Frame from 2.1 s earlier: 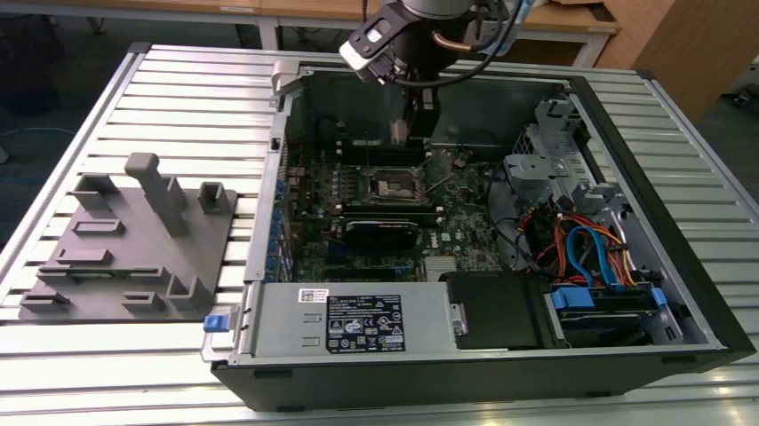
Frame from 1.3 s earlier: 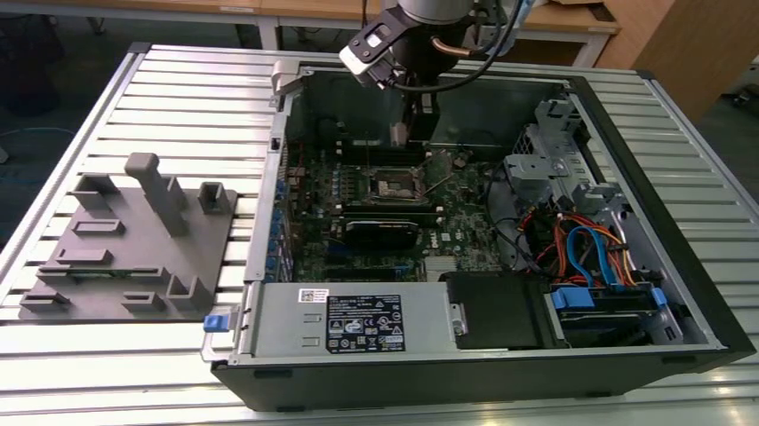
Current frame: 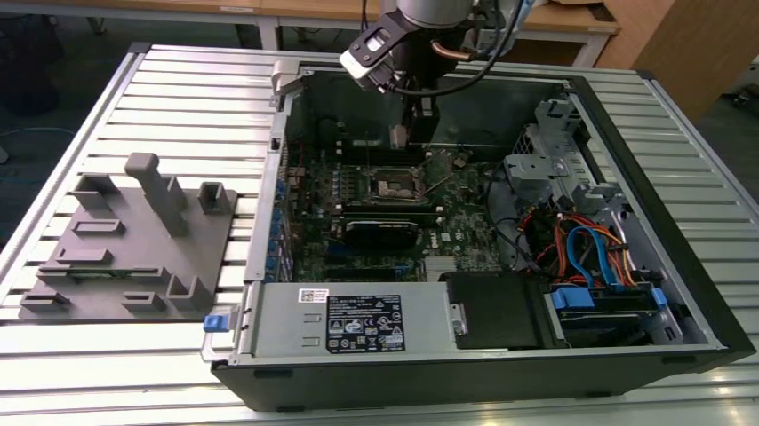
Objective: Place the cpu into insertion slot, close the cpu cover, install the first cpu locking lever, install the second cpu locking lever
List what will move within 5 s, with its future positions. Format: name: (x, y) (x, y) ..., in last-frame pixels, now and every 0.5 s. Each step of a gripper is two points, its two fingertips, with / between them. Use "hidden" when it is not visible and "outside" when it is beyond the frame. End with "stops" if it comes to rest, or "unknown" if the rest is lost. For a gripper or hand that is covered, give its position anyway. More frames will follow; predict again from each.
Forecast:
silver square CPU: (407, 136) (407, 138) (407, 139) (407, 141) (406, 143) (406, 144) (406, 144) (406, 145) (406, 146) stops

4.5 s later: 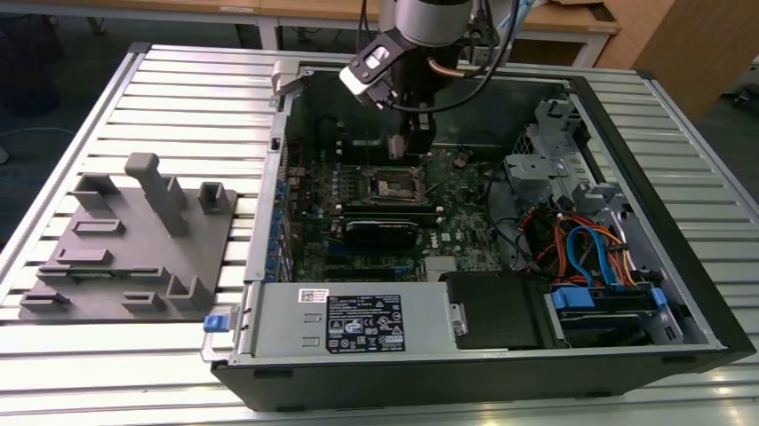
silver square CPU: (406, 147) (405, 151) (404, 156) (402, 160) (401, 163) (400, 166) (399, 169) (397, 173) (396, 176) stops
gripper: (408, 173)/(405, 149) (408, 176)/(405, 153) (407, 180)/(404, 157) (406, 184)/(403, 161) (404, 186)/(401, 164) (403, 190)/(400, 167) (403, 192)/(400, 170) (401, 196)/(398, 174) stops

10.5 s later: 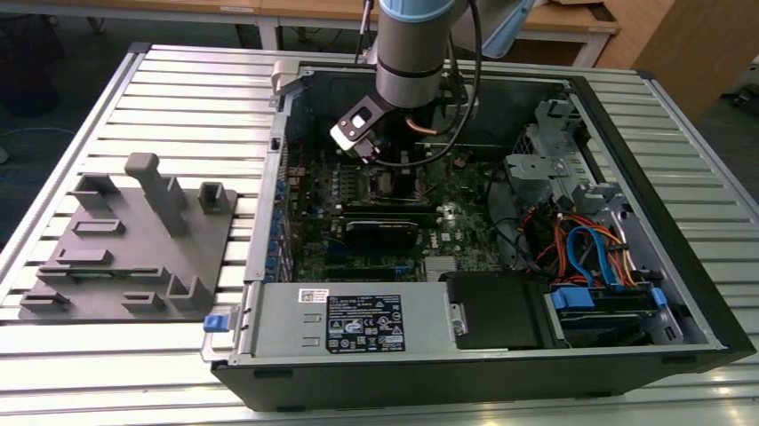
gripper: (397, 208)/(394, 180) (397, 208)/(394, 180) (397, 208)/(394, 179) (397, 207)/(394, 178) (397, 206)/(394, 177) (397, 205)/(394, 177) (397, 205)/(394, 177) (398, 204)/(394, 176) (397, 201)/(395, 178) (397, 195)/(395, 181) (396, 188)/(396, 186)

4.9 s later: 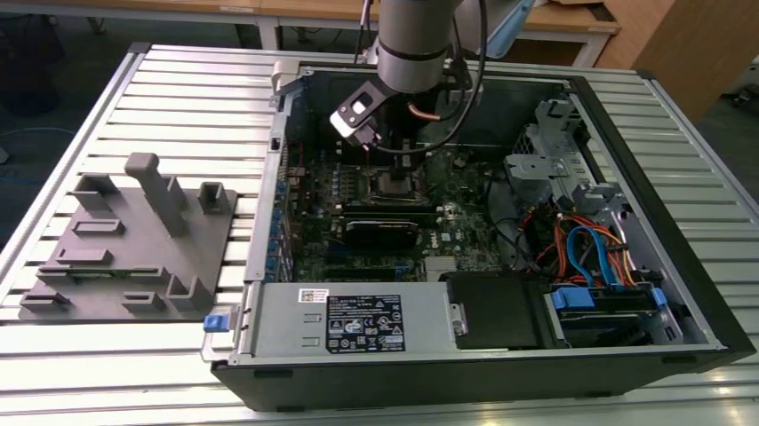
gripper: (397, 190)/(396, 184) (396, 186)/(396, 186) (396, 186)/(396, 186) (396, 186)/(396, 186) (396, 186)/(396, 186) (396, 185)/(396, 185) (397, 182)/(397, 182) (397, 178)/(397, 178) (398, 174)/(398, 174) (399, 170)/(399, 170) (399, 166)/(399, 166)

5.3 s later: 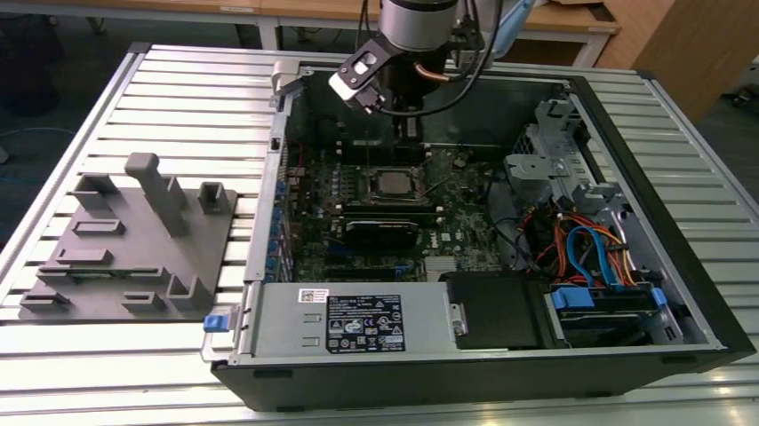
gripper: (399, 165)/(399, 164) (400, 165)/(400, 164) (401, 164)/(401, 164) (404, 164)/(404, 164) (404, 161)/(404, 161) (405, 159)/(405, 159) (409, 159)/(409, 159) (410, 159)/(410, 159) (411, 160)/(411, 160) stops

